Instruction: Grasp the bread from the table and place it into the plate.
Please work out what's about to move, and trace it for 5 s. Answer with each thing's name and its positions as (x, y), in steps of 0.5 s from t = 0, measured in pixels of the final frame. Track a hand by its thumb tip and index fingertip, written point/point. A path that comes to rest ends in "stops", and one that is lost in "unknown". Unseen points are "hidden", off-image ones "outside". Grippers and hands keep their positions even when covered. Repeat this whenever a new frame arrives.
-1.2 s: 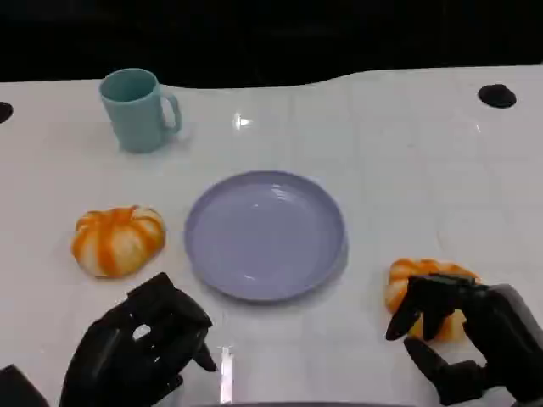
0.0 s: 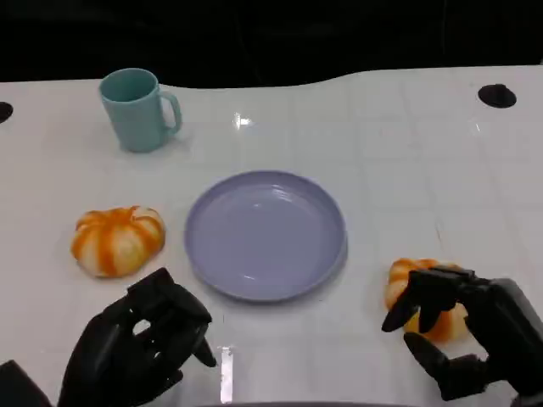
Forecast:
orange striped bread roll: (433, 299) (433, 299) (433, 299) (432, 298) (425, 286) (423, 275) (418, 257) (383, 222) (333, 209) (303, 229) (273, 250)
left black robot hand: (214, 365)/(206, 323) (215, 364)/(207, 323) (215, 364)/(208, 323) (216, 364)/(208, 323) (216, 364)/(207, 324) (216, 365)/(207, 325) (217, 366)/(208, 326) (218, 367)/(209, 327) (220, 368)/(211, 329) (221, 369)/(214, 332) (223, 370)/(216, 334)
right black robot hand: (406, 336)/(384, 329) (423, 345)/(388, 303) (440, 354)/(391, 277) (439, 358)/(394, 271) (425, 334)/(394, 257) (416, 315)/(396, 251) (409, 293)/(392, 243) (376, 258)/(358, 208) (330, 241)/(308, 186) (305, 247)/(279, 184) (281, 253)/(249, 182)

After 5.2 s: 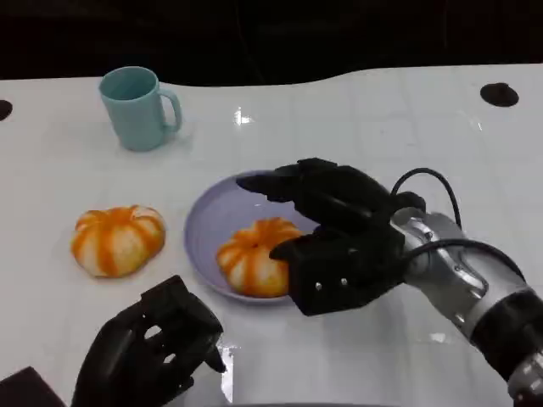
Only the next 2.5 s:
right black robot hand: (271, 255)/(238, 181) (302, 279)/(273, 229) (333, 302)/(309, 277) (357, 318)/(336, 305) (376, 329)/(359, 321) (395, 340)/(381, 336)

